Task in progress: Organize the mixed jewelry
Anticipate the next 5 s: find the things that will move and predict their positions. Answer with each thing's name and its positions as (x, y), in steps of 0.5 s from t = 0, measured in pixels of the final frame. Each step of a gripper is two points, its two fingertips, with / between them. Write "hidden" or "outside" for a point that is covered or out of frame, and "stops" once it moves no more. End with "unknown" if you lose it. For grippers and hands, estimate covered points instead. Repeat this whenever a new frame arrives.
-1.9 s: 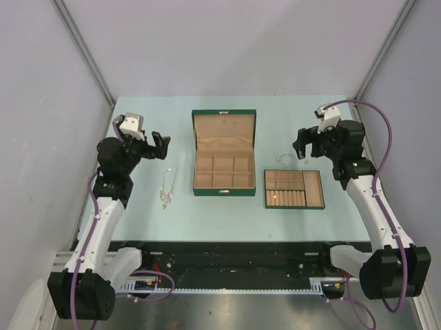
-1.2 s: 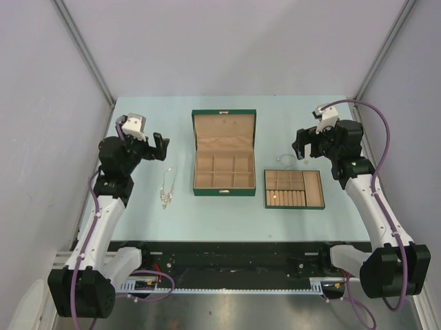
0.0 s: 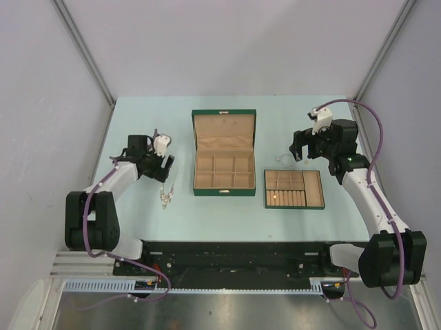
robot's left gripper: (150, 168)/(167, 176) (153, 167)/(167, 173) (153, 175)/(166, 181) (154, 179)/(165, 185) (156, 183)/(165, 188) (159, 184)/(163, 186) (160, 184)/(160, 184) (161, 186)/(161, 186) (164, 180)/(164, 180) (168, 173)/(168, 173) (166, 174)/(170, 178)
robot's right gripper: (291, 148)/(312, 140) (290, 148)/(312, 141) (291, 149)/(312, 141) (291, 149)/(312, 141) (291, 149)/(312, 141) (291, 149)/(312, 141) (291, 149)/(312, 141) (291, 149)/(312, 141) (286, 150)/(307, 142) (267, 159)/(285, 147) (261, 163)/(278, 150)

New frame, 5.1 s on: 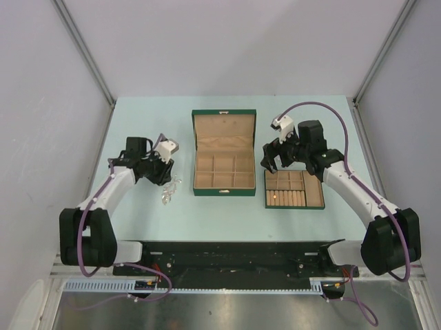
robot's left gripper: (166, 175)/(171, 179) (164, 179)/(170, 184) (166, 181)/(171, 186) (168, 182)/(173, 187) (170, 182)/(172, 184) (172, 181)/(172, 181) (172, 183)/(172, 183) (171, 180)/(173, 183) stops

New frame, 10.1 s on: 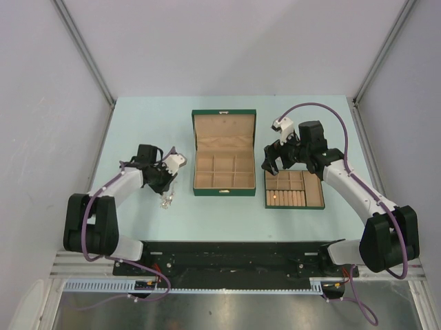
robot's left gripper: (168, 189)/(168, 189) (165, 187)/(168, 190) (163, 188)/(167, 191) (166, 189)/(167, 190) (168, 188)/(168, 188) (167, 191)/(167, 191) (165, 190)/(169, 193) (166, 190)/(171, 195) (172, 194)/(176, 199) (173, 194)/(177, 199) (174, 193)/(175, 195)

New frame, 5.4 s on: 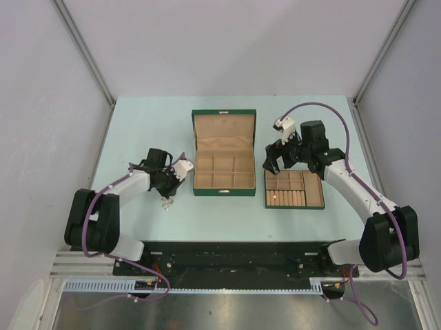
silver necklace: (167, 201) (171, 196) (178, 183) (184, 170) (194, 161) (201, 155) stops
robot's left gripper: (175, 193)/(175, 193) (177, 191)/(177, 191) (178, 180)/(178, 180) (182, 162)/(182, 162) (191, 152)/(191, 152) (198, 148)/(198, 148) (200, 143)/(200, 143) (201, 143)/(201, 143) stops
robot's right gripper: (264, 165)/(279, 153) (263, 166)/(278, 153) (254, 163)/(268, 149) (239, 161)/(249, 142) (224, 165)/(232, 144) (216, 167)/(222, 147) (209, 165)/(213, 149) (206, 163)/(209, 150) (205, 163)/(207, 151) (202, 162)/(205, 149) (198, 163)/(201, 151)

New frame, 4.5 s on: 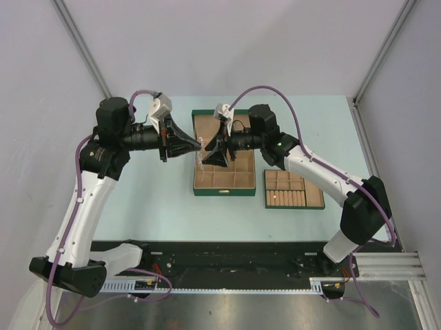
silver necklace: (201, 155) (200, 154) (200, 154) (201, 155) (201, 159) (202, 164) (224, 156) (227, 154) (213, 172) (219, 168) (226, 157)
robot's left gripper: (202, 146)/(202, 146) (202, 147)/(202, 147) (202, 146)/(202, 146) (202, 148)/(202, 148) (201, 150)/(201, 150) (201, 160)/(201, 160) (205, 158)/(207, 164) (208, 151)/(212, 163) (215, 146)/(219, 160) (219, 146)/(224, 160) (223, 154)/(224, 158)
robot's right gripper: (202, 162)/(205, 149) (198, 163)/(201, 151) (197, 164)/(199, 155) (199, 163)/(200, 159) (203, 160)/(203, 160) (210, 147)/(210, 147) (213, 145)/(213, 145) (215, 146)/(215, 146) stops

